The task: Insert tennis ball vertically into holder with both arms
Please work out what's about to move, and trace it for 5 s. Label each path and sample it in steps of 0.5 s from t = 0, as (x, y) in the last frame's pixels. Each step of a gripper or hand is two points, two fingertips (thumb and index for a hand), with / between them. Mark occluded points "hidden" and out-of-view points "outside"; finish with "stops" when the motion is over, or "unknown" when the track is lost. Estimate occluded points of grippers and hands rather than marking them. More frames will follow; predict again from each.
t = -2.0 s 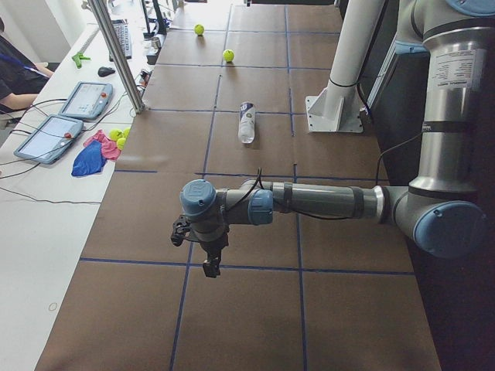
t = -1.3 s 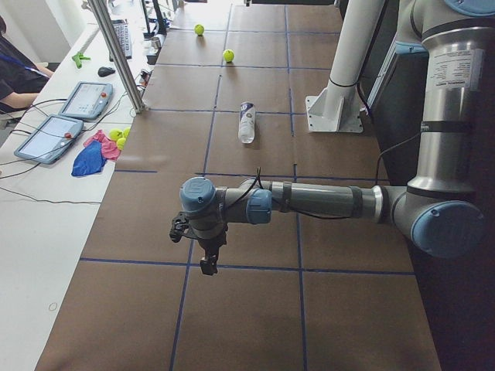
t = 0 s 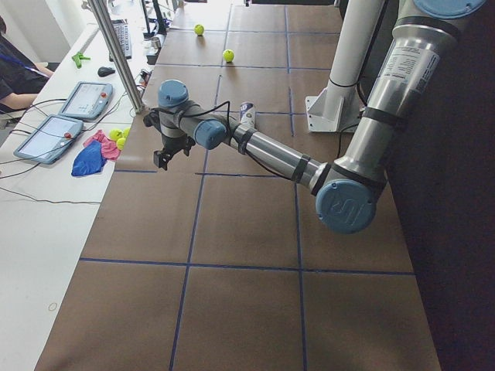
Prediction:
clear tennis ball can: (247, 123) (247, 123) (247, 123) (247, 123) (247, 123) (247, 123) (247, 123) (246, 122) (246, 121) (244, 115) (239, 93)
robot's left gripper: (167, 170)/(187, 157) (185, 124)/(205, 117) (212, 104)/(230, 101) (230, 94)/(247, 95) (237, 102)/(254, 104) (239, 106)/(256, 108) (239, 110)/(255, 112) (238, 114)/(254, 116) (239, 116)/(253, 117) (236, 108)/(249, 109) (228, 79)/(242, 80)

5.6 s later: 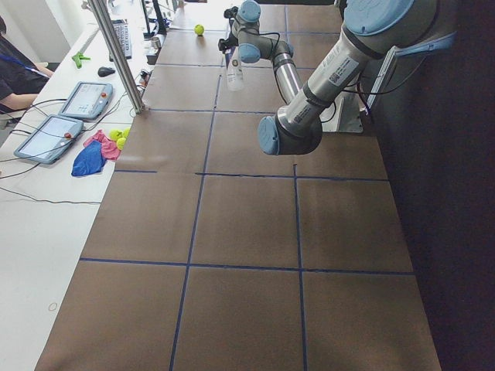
clear tennis ball can: (234, 69) (232, 75) (230, 81) (229, 87) (231, 91) (233, 94) stops
robot's left gripper: (223, 55)/(238, 53) (225, 60)/(240, 58) (221, 71)/(235, 68) (223, 81)/(237, 77) (225, 86)/(239, 82) stops
robot's right gripper: (247, 9)/(246, 2) (247, 9)/(246, 2) (247, 9)/(246, 2) (247, 9)/(246, 3) (246, 10)/(244, 4) (237, 11)/(234, 5) (226, 26)/(223, 20) (223, 46)/(220, 39) (225, 53)/(222, 45) (229, 59)/(225, 51) (230, 64)/(226, 57)

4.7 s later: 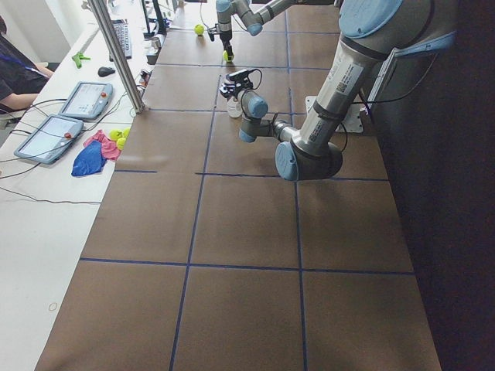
yellow tennis ball: (228, 56) (227, 52) (225, 49) (224, 45) (226, 51) (230, 57) (233, 64) (233, 82) (234, 101) (234, 109) (234, 109)
robot's right gripper: (230, 62)/(226, 54) (228, 64)/(226, 58) (225, 59)/(223, 53) (223, 55)/(222, 50) (227, 56)/(227, 51) (232, 66)/(233, 60) (230, 75)/(232, 68) (230, 76)/(232, 68) (230, 76)/(232, 67) (223, 67)/(224, 58) (213, 46)/(210, 37)

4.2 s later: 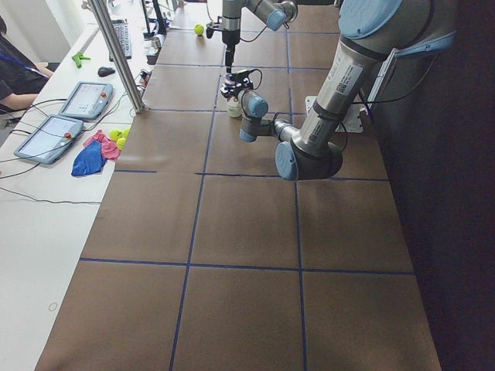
robot's right gripper: (229, 75)/(231, 65) (218, 58)/(218, 49) (209, 37)/(206, 29) (203, 23)/(198, 16) (208, 26)/(203, 19) (209, 27)/(203, 19) (205, 29)/(199, 20) (203, 33)/(196, 23) (204, 35)/(197, 24) (204, 37)/(197, 26) (203, 37)/(198, 29)

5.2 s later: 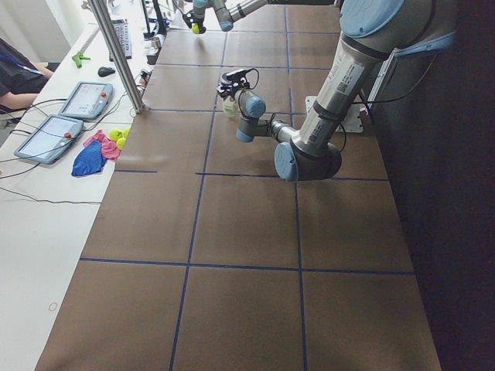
yellow tennis ball: (196, 28) (192, 26) (193, 26) (209, 31) (224, 36) (224, 48) (224, 60) (227, 74) (229, 88) (231, 99) (231, 99)
robot's left gripper: (220, 86)/(233, 81) (220, 86)/(233, 81) (220, 85)/(234, 80) (220, 85)/(234, 80) (220, 86)/(234, 81) (221, 86)/(234, 81) (221, 86)/(234, 81) (221, 86)/(234, 81) (221, 86)/(234, 81) (220, 83)/(234, 78) (216, 77)/(233, 71)
robot's right gripper: (201, 36)/(196, 28) (194, 34)/(189, 27) (194, 31)/(192, 25) (211, 30)/(210, 24) (226, 44)/(226, 39) (225, 59)/(227, 53) (226, 69)/(227, 63) (229, 74)/(230, 67) (229, 74)/(231, 64) (229, 70)/(229, 61) (223, 60)/(222, 50)

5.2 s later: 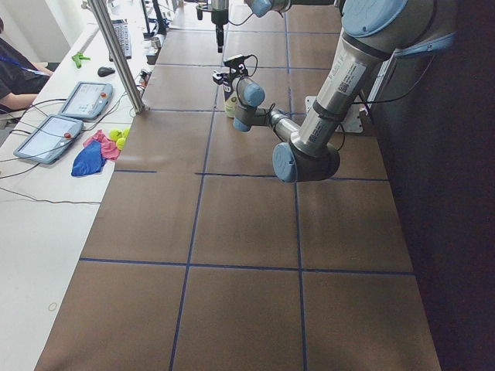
human hand on the right: outside outside (69, 49)/(73, 46) (69, 49)/(73, 47) (69, 49)/(73, 47) (54, 65)/(59, 66) (42, 77)/(48, 80) (41, 77)/(47, 81) stops
robot's left gripper: (215, 73)/(232, 67) (206, 64)/(223, 59) (187, 81)/(204, 75) (165, 110)/(182, 101) (153, 144)/(170, 133) (159, 195)/(173, 177) (190, 248)/(198, 223) (207, 265)/(212, 237) stops
robot's right gripper: (220, 55)/(219, 46) (216, 36)/(212, 28) (218, 13)/(213, 6) (230, 3)/outside outside outside stops

